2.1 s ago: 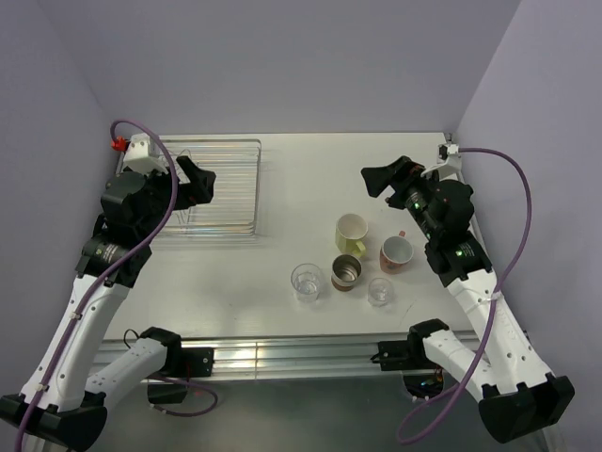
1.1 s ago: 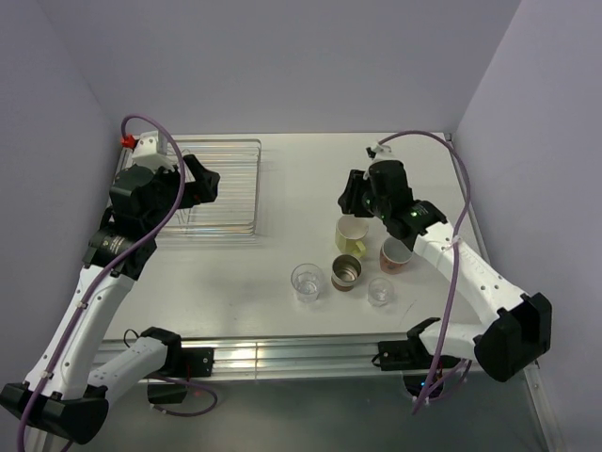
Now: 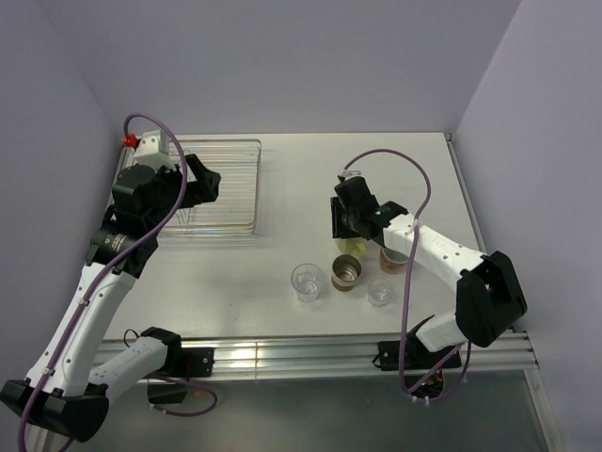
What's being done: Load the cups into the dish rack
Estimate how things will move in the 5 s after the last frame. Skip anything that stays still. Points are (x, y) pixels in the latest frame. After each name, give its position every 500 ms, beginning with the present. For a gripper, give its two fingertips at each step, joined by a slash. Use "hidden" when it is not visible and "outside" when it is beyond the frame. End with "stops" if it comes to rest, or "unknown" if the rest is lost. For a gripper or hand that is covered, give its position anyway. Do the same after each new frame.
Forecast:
yellow-green mug: (351, 235) (350, 230) (333, 193) (284, 166) (281, 145) (279, 144) (275, 148) (274, 149) (271, 150) (250, 142) (216, 137)
robot's left gripper: (183, 179)/(218, 174) (184, 179)/(219, 174) (188, 181)/(221, 174) (215, 160)/(234, 149) (239, 152)/(246, 145) (260, 155)/(264, 149) (265, 150)/(267, 144) (269, 150)/(270, 145) (271, 155)/(274, 148) (243, 149)/(254, 137) (195, 137)/(221, 127)
robot's right gripper: (334, 231)/(344, 230) (342, 231)/(343, 231) (328, 183)/(329, 183) (285, 153)/(286, 153) (292, 132)/(292, 132) (291, 131)/(291, 131) (284, 136)/(284, 136) (282, 136)/(282, 137) (281, 137)/(282, 141) (301, 128)/(309, 135) (323, 146)/(336, 153)

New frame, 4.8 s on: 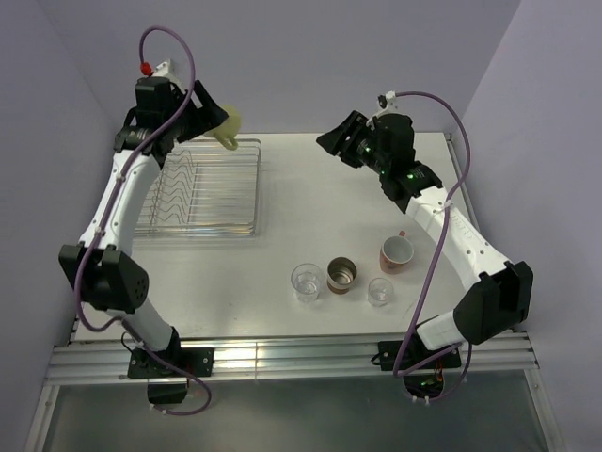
yellow-green mug: (219, 123) (209, 163) stops
large clear glass: (307, 282) (307, 282) (307, 282) (307, 282) (307, 282) (307, 282) (307, 282) (307, 282) (307, 282) (307, 282) (306, 270)
robot's left gripper: (201, 127)/(226, 115) (194, 166)/(220, 160) (194, 165)/(220, 159) (195, 167)/(220, 161) (195, 166)/(220, 160) (193, 165)/(221, 158) (179, 141)/(210, 131) (184, 161)/(218, 150) (189, 174)/(222, 165) stops
robot's right gripper: (319, 139)/(331, 146) (326, 153)/(341, 158) (326, 156)/(340, 160) (323, 159)/(338, 164) (323, 162)/(340, 167) (322, 162)/(340, 167) (327, 169)/(346, 173) (297, 237)/(316, 232) (288, 286)/(306, 277) (295, 294)/(304, 289) (295, 283)/(295, 283)

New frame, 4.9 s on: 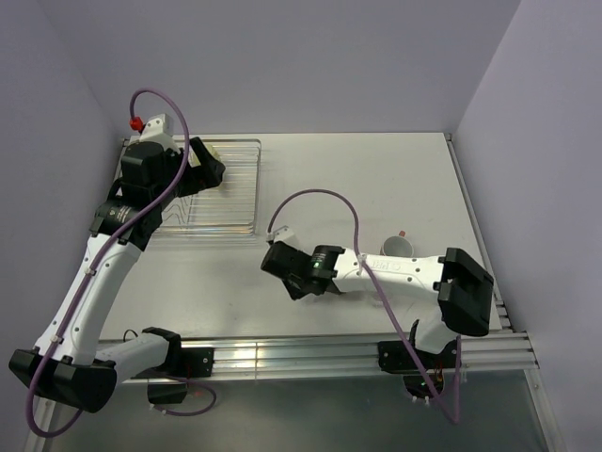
large clear glass: (306, 281) (305, 202) (283, 168) (272, 155) (270, 153) (265, 148) (240, 125) (227, 130) (234, 147) (239, 159) (242, 165)
robot's left gripper: (189, 174)/(222, 165) (220, 158)/(241, 153) (249, 156)/(257, 153) (261, 160)/(268, 159) (267, 161)/(272, 161) (263, 159)/(270, 157) (232, 134)/(250, 128) (214, 141)/(238, 137) (225, 153)/(249, 152) (227, 165)/(250, 165) (229, 171)/(251, 170)
robot's right gripper: (297, 286)/(297, 286) (304, 190)/(304, 190) (279, 159)/(279, 159) (274, 146)/(274, 146) (274, 144)/(274, 144) (278, 145)/(278, 150) (312, 143)/(319, 149) (326, 163)/(338, 168) (328, 169)/(340, 174) (328, 175)/(340, 179) (329, 175)/(341, 179)

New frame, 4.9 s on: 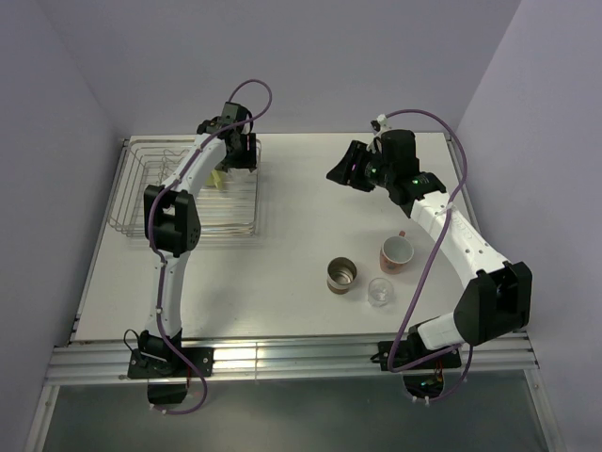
white and brown metal cup: (341, 275) (341, 275) (341, 275) (341, 275) (341, 275) (341, 275) (333, 268) (299, 207) (268, 161) (258, 153) (258, 147)
robot's left gripper: (229, 171)/(251, 170) (226, 170)/(253, 169) (225, 161)/(253, 160) (214, 152)/(245, 149) (195, 161)/(228, 155) (201, 174)/(233, 168) (204, 176)/(236, 171) (214, 160)/(233, 156) (233, 147)/(243, 144) (241, 150)/(250, 149) (250, 152)/(259, 152)
robot's right gripper: (328, 175)/(341, 179) (329, 176)/(341, 179) (328, 177)/(340, 181) (318, 209)/(333, 209) (328, 265)/(341, 263) (324, 274)/(336, 271) (329, 272)/(329, 272) (300, 185)/(300, 185) (264, 156)/(264, 156) (265, 143)/(265, 143) (264, 136)/(264, 136)

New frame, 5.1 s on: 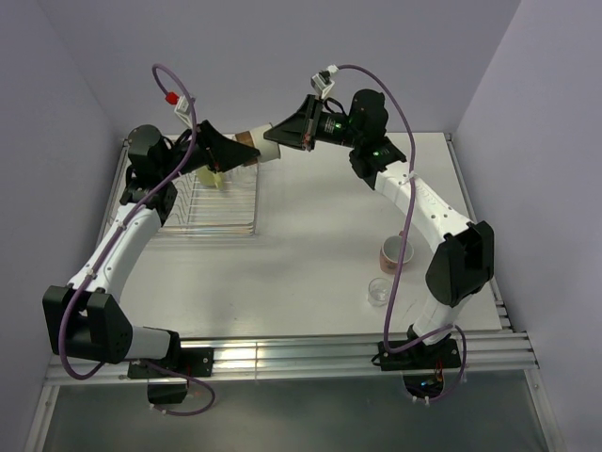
white and brown metal cup: (258, 145) (258, 145) (235, 150) (209, 165) (202, 184) (202, 193) stops
robot's left gripper: (250, 150)/(258, 151) (249, 151)/(258, 150) (215, 138)/(232, 132) (183, 165)/(208, 155) (187, 193)/(213, 187) (186, 196)/(211, 193) (185, 197)/(210, 195) (184, 200)/(212, 198) (181, 195)/(213, 192) (182, 175)/(217, 169) (194, 172)/(229, 166)
robot's right gripper: (264, 135)/(264, 135) (265, 134)/(266, 137) (293, 127)/(301, 134) (313, 152)/(325, 156) (320, 175)/(333, 178) (320, 181)/(334, 183) (321, 182)/(334, 184) (321, 185)/(335, 187) (323, 187)/(338, 188) (352, 193)/(370, 195) (367, 231)/(387, 234)

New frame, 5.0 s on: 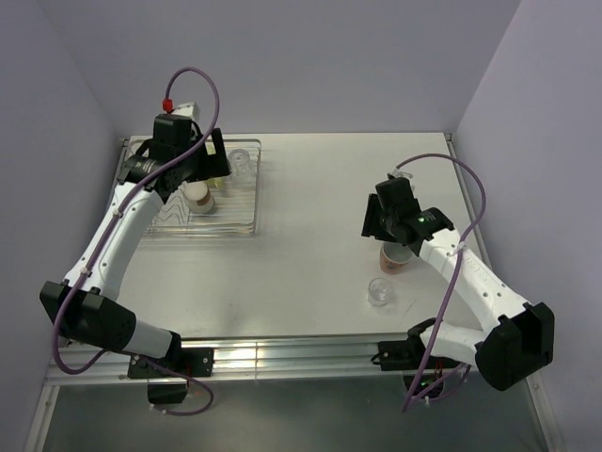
pink mug: (396, 253) (396, 253) (396, 253) (394, 252) (361, 198) (318, 170) (290, 156) (285, 155) (281, 159) (272, 161) (247, 156)
robot's left gripper: (194, 171)/(229, 165) (196, 172)/(230, 167) (197, 173)/(232, 168) (197, 174)/(232, 169) (215, 169)/(243, 161) (238, 159)/(252, 154) (264, 159)/(274, 158) (274, 158)/(282, 157) (278, 161)/(284, 160) (268, 165)/(279, 161) (230, 159)/(250, 153)
robot's right gripper: (366, 229)/(386, 233) (372, 237)/(391, 242) (374, 246)/(387, 249) (380, 250)/(381, 251) (351, 193)/(353, 193) (305, 157)/(306, 157) (297, 149)/(297, 149) (291, 148)/(291, 148) (286, 151)/(286, 151) (288, 149)/(290, 152) (305, 160)/(311, 163)

